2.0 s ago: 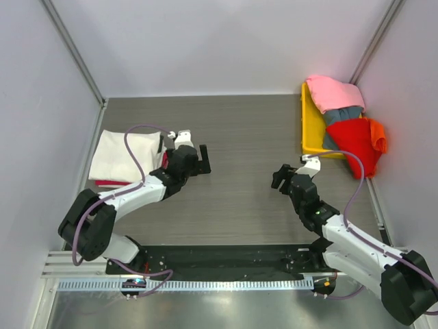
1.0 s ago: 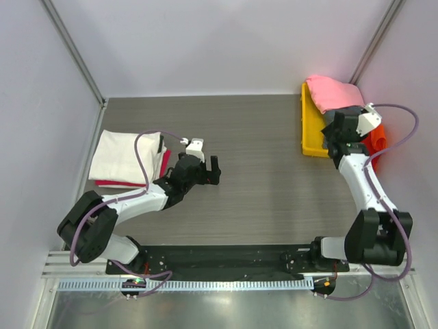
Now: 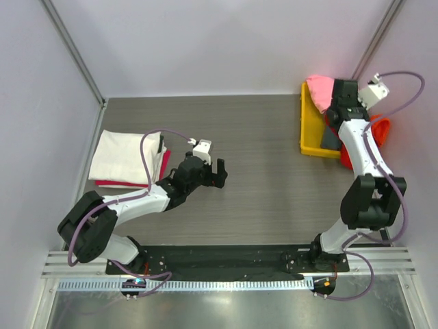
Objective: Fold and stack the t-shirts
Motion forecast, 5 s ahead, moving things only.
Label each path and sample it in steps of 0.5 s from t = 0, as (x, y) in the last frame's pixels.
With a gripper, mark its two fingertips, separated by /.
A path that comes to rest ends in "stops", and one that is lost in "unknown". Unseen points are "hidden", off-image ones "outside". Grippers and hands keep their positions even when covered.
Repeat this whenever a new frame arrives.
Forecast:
red t-shirt: (349, 137) (262, 92) (246, 165) (246, 165) (242, 169) (232, 177) (230, 178) (228, 166) (221, 124) (217, 108) (234, 169)
robot's left gripper: (207, 168)/(227, 173) (204, 166)/(225, 171) (197, 162)/(220, 165) (208, 173)/(222, 174) (214, 183)/(214, 183) (204, 197)/(204, 197) (204, 196)/(204, 196) (204, 194)/(204, 194) (196, 167)/(196, 167) (160, 124)/(161, 124) (177, 192)/(177, 192)
robot's right gripper: (348, 113)/(348, 113) (313, 58)/(317, 61) (281, 167)/(294, 172) (278, 163)/(289, 166) (259, 162)/(269, 162) (220, 165)/(224, 164) (201, 181)/(210, 178) (215, 174)/(216, 174) (248, 112)/(248, 112) (293, 110)/(301, 119) (282, 165)/(290, 169)

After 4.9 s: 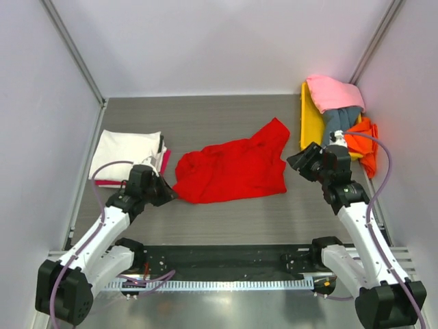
red t-shirt: (234, 169) (234, 169) (234, 169) (234, 169) (243, 168) stops
robot's left gripper: (177, 194)/(177, 194) (176, 190)/(176, 190) (177, 192)/(177, 192) (177, 196)/(177, 196) (173, 198)/(174, 198) (162, 204)/(178, 194) (170, 159)/(187, 151) (185, 147)/(199, 142) (198, 147)/(205, 145) (197, 146)/(209, 143) (195, 147)/(205, 144)
robot's right gripper: (288, 159)/(296, 165) (254, 177)/(264, 177) (251, 184)/(259, 183) (275, 165)/(275, 165) (317, 184)/(317, 184) (316, 193)/(316, 193) (314, 193)/(314, 194) (311, 193)/(311, 194) stops

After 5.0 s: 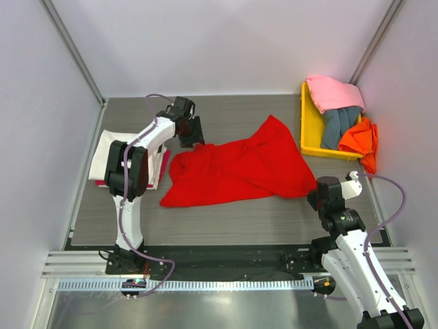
red t-shirt: (243, 169) (243, 169) (243, 169) (243, 169) (243, 169) (241, 169) (229, 158) (208, 114) (201, 142) (229, 182) (222, 87)
robot's left gripper: (195, 147)/(205, 144) (207, 144)/(207, 144) (195, 145)/(205, 142) (201, 148)/(207, 146) (207, 146)/(207, 146) (202, 132)/(202, 132) (182, 117)/(182, 117) (135, 55)/(135, 55) (55, 58)/(55, 58) (167, 68)/(167, 68) outside
robot's right gripper: (310, 193)/(311, 193) (310, 193)/(311, 193) (310, 193)/(311, 193) (310, 193)/(311, 194) (310, 193)/(310, 194) (307, 195)/(307, 196) (303, 166)/(303, 166) (321, 98)/(321, 98) (371, 111)/(371, 112) (309, 98)/(310, 99) (349, 31)/(349, 31)

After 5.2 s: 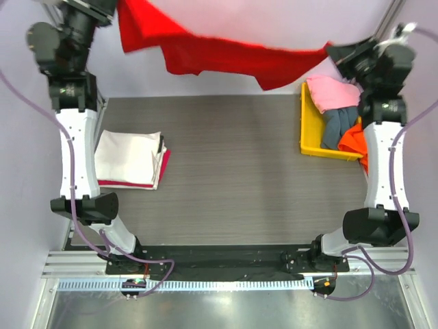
red t-shirt: (219, 53) (227, 117) (229, 137) (235, 144) (235, 144) (234, 140) (234, 136) stops
robot's left gripper: outside (172, 122)/(172, 122) (180, 154)/(180, 154) (179, 176)/(179, 176) (175, 155)/(175, 155) (174, 139)/(174, 139) (175, 122)/(175, 122) (177, 110)/(177, 110) (172, 107)/(172, 107) (179, 109)/(179, 109) (177, 114)/(189, 104)
robot's right gripper: (327, 49)/(328, 50) (294, 138)/(294, 139) (295, 176)/(295, 176) (307, 191)/(307, 191) (303, 181)/(303, 181) (304, 168)/(304, 168) (302, 158)/(303, 158) (304, 152)/(304, 153) (302, 152)/(302, 153) (299, 149)/(303, 156) (302, 163)/(307, 172)

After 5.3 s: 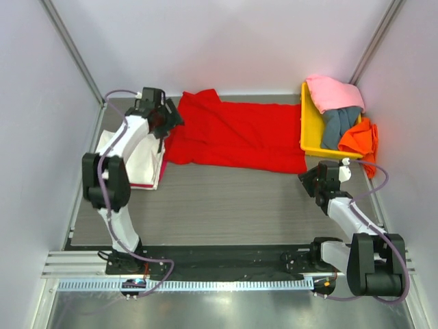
red t-shirt: (234, 133) (234, 133) (234, 133) (234, 133) (234, 133) (234, 133) (234, 135) (232, 138) (230, 144) (229, 147) (234, 140)
stack of folded white and crimson shirts: (128, 160) (128, 160) (128, 160) (119, 159) (115, 159) stops
robot's left gripper: (170, 133)/(185, 124) (175, 164)/(175, 164) (170, 172)/(170, 172) (155, 166)/(155, 166) (154, 164)/(154, 164) (167, 171)/(172, 165) (170, 163)/(173, 157) (163, 162)/(163, 162) (159, 168)/(159, 168) (160, 175)/(160, 175) (158, 135)/(158, 135)
robot's right gripper: (300, 175)/(304, 182) (300, 174)/(304, 181) (299, 175)/(304, 181) (299, 174)/(304, 183) (300, 168)/(303, 175) (303, 170)/(303, 170) (304, 176)/(304, 176) (304, 180)/(304, 180) (305, 188)/(305, 188) (303, 193)/(303, 193) (303, 192)/(303, 192)

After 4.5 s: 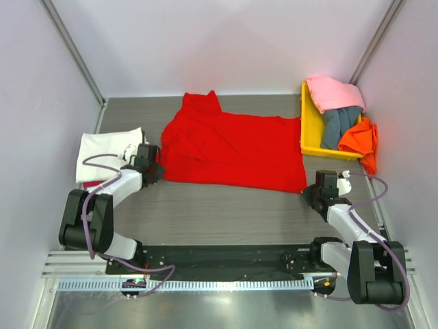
red t-shirt: (229, 147) (234, 139) (227, 151) (226, 156) stops
robot's left gripper: (160, 173)/(160, 173) (157, 139)/(157, 138) (153, 188)/(153, 188) (154, 195)/(154, 195) (146, 203)/(154, 194) (135, 180)/(152, 165) (156, 156)/(173, 145) (170, 143)/(185, 133) (167, 144)/(180, 132) (161, 141)/(175, 129) (157, 124)/(172, 110)
robot's right gripper: (303, 193)/(303, 193) (303, 192)/(303, 192) (305, 193)/(305, 193) (307, 198)/(307, 198) (306, 199)/(312, 209) (307, 172)/(313, 177) (290, 143)/(290, 143) (297, 140)/(297, 140) (301, 140)/(306, 142) (299, 120)/(305, 123) (294, 125)/(300, 127)

